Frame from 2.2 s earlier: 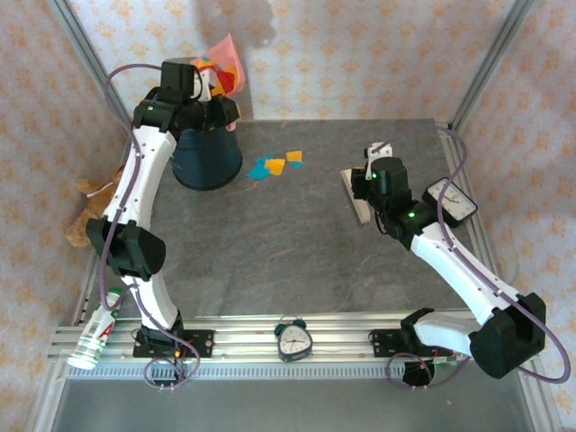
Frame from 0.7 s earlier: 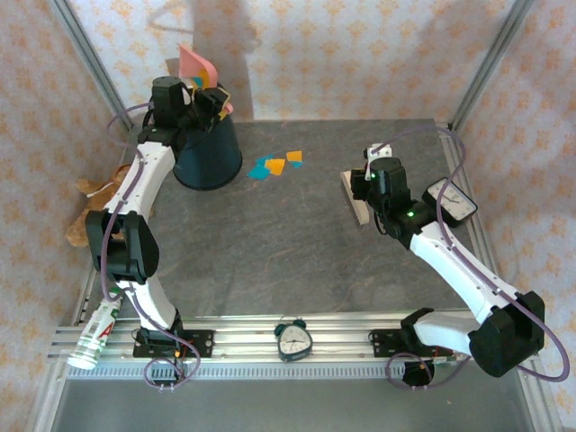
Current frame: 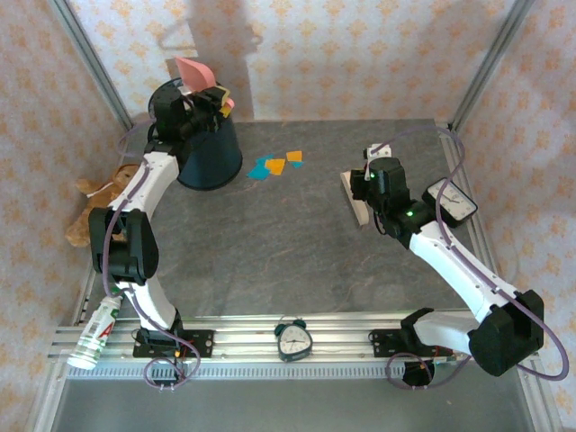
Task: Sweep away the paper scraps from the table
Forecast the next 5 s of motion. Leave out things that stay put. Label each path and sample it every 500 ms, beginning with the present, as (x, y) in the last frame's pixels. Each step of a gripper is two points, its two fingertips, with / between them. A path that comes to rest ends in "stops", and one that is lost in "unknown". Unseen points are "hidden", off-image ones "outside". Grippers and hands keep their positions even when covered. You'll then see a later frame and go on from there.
pink dustpan: (197, 78) (194, 79) (193, 69) (194, 61) (206, 73) (226, 112) (228, 138) (230, 141) (232, 142) (239, 145) (243, 147)
cream hand brush: (359, 195) (359, 195) (357, 197) (354, 197) (341, 191) (305, 169) (284, 151) (276, 152) (292, 167) (312, 179) (321, 179)
large orange paper scrap: (275, 166) (275, 166) (275, 166) (275, 166) (275, 166) (275, 166) (275, 166) (275, 166) hidden hidden (319, 197)
small orange paper scrap: (294, 156) (294, 156) (294, 156) (294, 156) (294, 156) (294, 156) (294, 156) (294, 156) (296, 157) (303, 161) (309, 166)
large blue paper scrap: (258, 172) (258, 172) (258, 172) (258, 172) (258, 172) (258, 172) (258, 172) (259, 173) (268, 178) (287, 189) (299, 198)
small blue paper scrap: (265, 161) (265, 161) (265, 161) (265, 161) (265, 161) (265, 161) (265, 161) hidden (274, 169) (296, 180) (308, 188)
robot's left gripper: (228, 98)/(227, 92) (228, 94)/(225, 89) (223, 85)/(219, 80) (224, 76)/(223, 70) (227, 114)/(232, 111) (227, 160)/(233, 160) (223, 179)/(229, 180) (223, 181)/(229, 182) (224, 182)/(230, 183) (231, 186)/(237, 187) (234, 187)/(240, 189)
robot's right gripper: (358, 171)/(365, 171) (358, 171)/(365, 171) (356, 173)/(364, 173) (354, 174)/(362, 174) (349, 169)/(355, 170) (322, 142)/(327, 145) (303, 127)/(306, 131) (293, 130)/(297, 134) (311, 142)/(315, 146) (335, 160)/(339, 164) (339, 154)/(344, 159)

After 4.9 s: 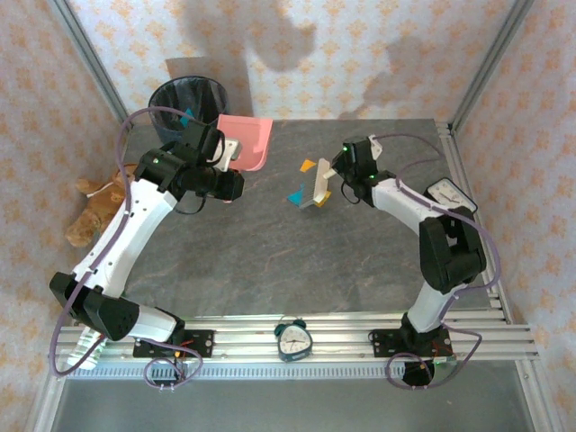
pink dustpan: (243, 147) (245, 147) (247, 148) (248, 149) (253, 155) (261, 176) (269, 208) (275, 217) (281, 220) (286, 223) (291, 222)
cream hand brush: (320, 180) (321, 174) (322, 167) (330, 172) (339, 177) (349, 178) (364, 182) (362, 185) (355, 188) (348, 190) (338, 189)
large orange paper scrap: (319, 197) (319, 197) (319, 196) (324, 201) (331, 207) (333, 208) (333, 208) (333, 208) (333, 208) (332, 208) (327, 208)
small orange paper scrap: (309, 166) (309, 166) (309, 167) (317, 178) hidden hidden (331, 188) (331, 188) (331, 188) (330, 188) (322, 187)
small blue paper scrap: (308, 188) (308, 188) (309, 188) (315, 195) (322, 199) (324, 200) (324, 200) (324, 200) (324, 200) (323, 200) (317, 200)
small blue paper scrap: hidden hidden hidden hidden hidden hidden (337, 185) (337, 185) (337, 185) (336, 186) (328, 191)
robot's left gripper: (233, 187)/(239, 188) (235, 188)/(241, 189) (235, 188)/(241, 189) (236, 189)/(242, 190) (241, 194)/(247, 195) (240, 209)/(246, 211) (242, 233)/(247, 236) (242, 245)/(246, 248) (248, 244)/(252, 248) (257, 237)/(261, 240) (262, 235)/(265, 238)
robot's right gripper: (341, 158)/(346, 162) (333, 132)/(337, 136) (339, 140)/(343, 144) (352, 151)/(357, 156) (361, 157)/(366, 162) (357, 144)/(363, 147) (366, 152)/(373, 152) (363, 153)/(370, 152) (352, 159)/(359, 158) (342, 161)/(349, 160) (330, 160)/(337, 159)

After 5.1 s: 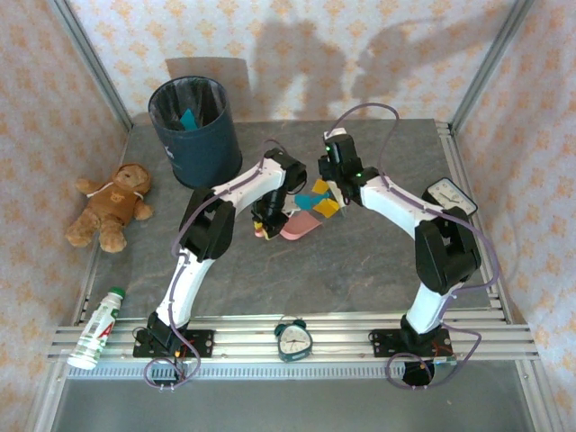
cream hand brush: (336, 189) (327, 191) (324, 197) (334, 198) (328, 204) (322, 209) (321, 209) (324, 197) (323, 184) (313, 189) (311, 197)
large orange paper scrap: (326, 208) (317, 208) (312, 212) (313, 217) (308, 219) (303, 220) (295, 221) (293, 218) (290, 215) stops
small orange paper scrap: (320, 186) (307, 190) (302, 194) (300, 201) (299, 201) (299, 201) (299, 201) (299, 199) (298, 198) (297, 199) (292, 207)
large blue paper scrap: (302, 202) (303, 202) (302, 203) (300, 211) (297, 212) (294, 213) hidden hidden hidden hidden hidden
small blue paper scrap: (316, 200) (310, 200) (307, 203) (304, 210) (302, 210) (301, 210) hidden hidden hidden hidden hidden
small blue paper scrap: (327, 193) (315, 195) (311, 199) (305, 198) (305, 198) (305, 198) hidden (307, 195) (307, 195) (307, 195) hidden
robot's right gripper: (328, 160)/(335, 159) (315, 164)/(322, 162) (315, 169)/(322, 167) (325, 168)/(332, 166) (334, 168)/(341, 167) (316, 180)/(323, 179) (316, 180)/(323, 178) (330, 164)/(338, 163) (315, 154)/(322, 152) (303, 162)/(309, 159) (301, 168)/(307, 165)

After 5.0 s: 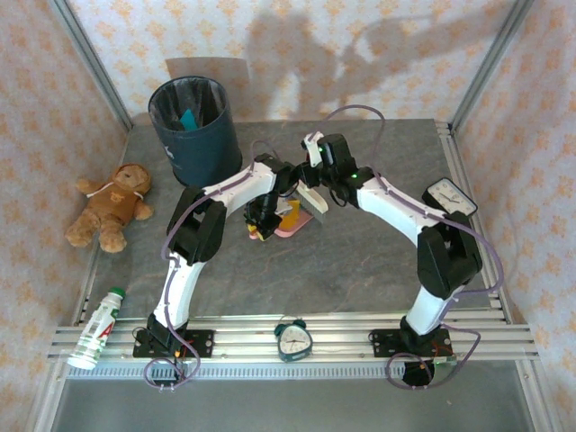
pink dustpan: (284, 220) (284, 222) (288, 226) (289, 228) (289, 228) (288, 227) (289, 226) (289, 225) (290, 223) (293, 216) (293, 197)
cream hand brush: (311, 197) (316, 199) (319, 193) (314, 191) (313, 201) (318, 202) (319, 198) (314, 202) (314, 202) (334, 194) (351, 194)
large orange paper scrap: (287, 219) (288, 223) (290, 227) (291, 229) (291, 229) (291, 230) (291, 229) (292, 229) (292, 227) (295, 220) (294, 201)
small orange paper scrap: (292, 207) (295, 213) (300, 217) (301, 219) (301, 221) (301, 223) (301, 224) (300, 224) (299, 223) (302, 217) (301, 196)
robot's left gripper: (256, 234)/(260, 238) (256, 237)/(260, 241) (259, 240)/(263, 243) (259, 241)/(263, 245) (259, 241)/(262, 245) (258, 239)/(261, 243) (259, 240)/(263, 244) (260, 238)/(264, 242) (260, 237)/(264, 241) (263, 234)/(266, 238) (266, 219)/(271, 222)
robot's right gripper: (301, 168)/(307, 165) (308, 171)/(314, 169) (320, 163)/(327, 161) (303, 163)/(308, 160) (304, 174)/(310, 171) (309, 178)/(314, 176) (323, 168)/(330, 167) (307, 175)/(313, 173) (307, 174)/(313, 173) (333, 167)/(340, 166) (353, 172)/(360, 172)

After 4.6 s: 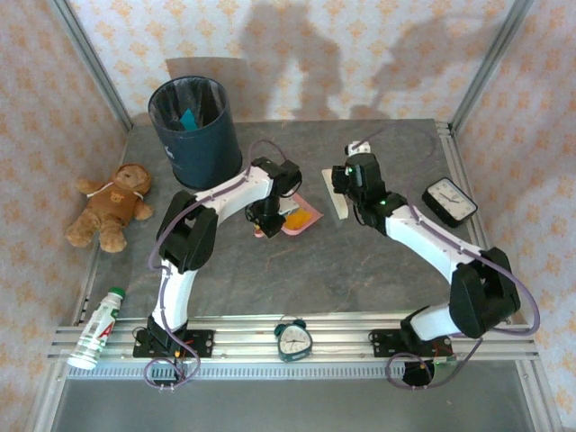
pink dustpan: (293, 214) (293, 193) (285, 161) (273, 132) (259, 110) (244, 100) (227, 87) (206, 71) (203, 69) (200, 66) (196, 64)
cream hand brush: (339, 192) (354, 194) (355, 195) (352, 197) (351, 198) stops
large orange paper scrap: (296, 219) (293, 197) (284, 167) (272, 140) (260, 119) (247, 107) (232, 92) (215, 73) (210, 71) (203, 71) (196, 76)
small orange paper scrap: (302, 215) (301, 192) (292, 160) (280, 132) (267, 110) (252, 98) (235, 83) (216, 65) (210, 65) (205, 65) hidden
large blue paper scrap: hidden hidden hidden hidden (249, 120) (235, 111) (220, 99) (204, 83) (202, 79) (200, 77) hidden
small blue paper scrap: hidden hidden hidden hidden (264, 101) (249, 90) (231, 77) (210, 60) hidden hidden hidden
robot's left gripper: (264, 231)/(267, 235) (265, 215)/(270, 218) (258, 189)/(263, 192) (248, 167)/(253, 170) (235, 148)/(241, 150) (231, 141)/(237, 142) (223, 129)/(229, 129) (216, 113)/(221, 111) (218, 104)/(222, 100) (224, 98)/(226, 93) (224, 86)/(224, 80)
robot's right gripper: (338, 168)/(345, 168) (354, 172)/(362, 172) (355, 173)/(362, 173) (353, 174)/(361, 174) (351, 175)/(358, 175) stops

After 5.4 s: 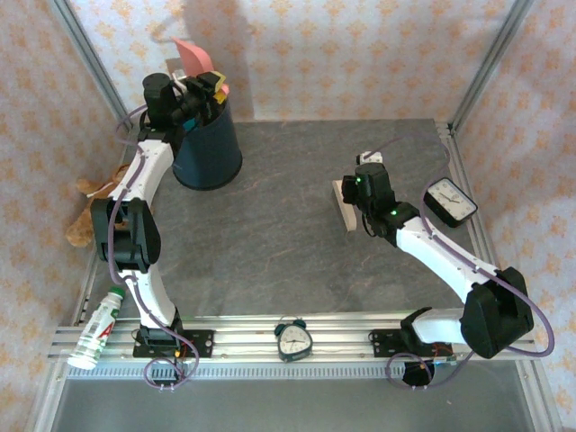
pink dustpan: (195, 64) (194, 66) (193, 68) (210, 78) (232, 90) (257, 108) (288, 151) (294, 167) (300, 184) (303, 195) (303, 198)
cream hand brush: (348, 202) (348, 202) (348, 202) (350, 203) (352, 205) (356, 206) (365, 203) (367, 204) stops
robot's left gripper: (224, 84)/(223, 78) (223, 84)/(221, 78) (222, 79)/(218, 74) (231, 77)/(230, 71) (247, 111)/(251, 107) (253, 149)/(259, 150) (264, 181)/(270, 183) (275, 201)/(280, 204) (277, 209)/(282, 212) (278, 215)/(283, 218) (279, 219)/(284, 222)
robot's right gripper: (349, 178)/(357, 179) (349, 179)/(357, 179) (349, 179)/(357, 179) (349, 179)/(357, 179) (351, 180)/(358, 181) (357, 184)/(364, 184) (367, 180)/(374, 181) (370, 182)/(378, 183) stops

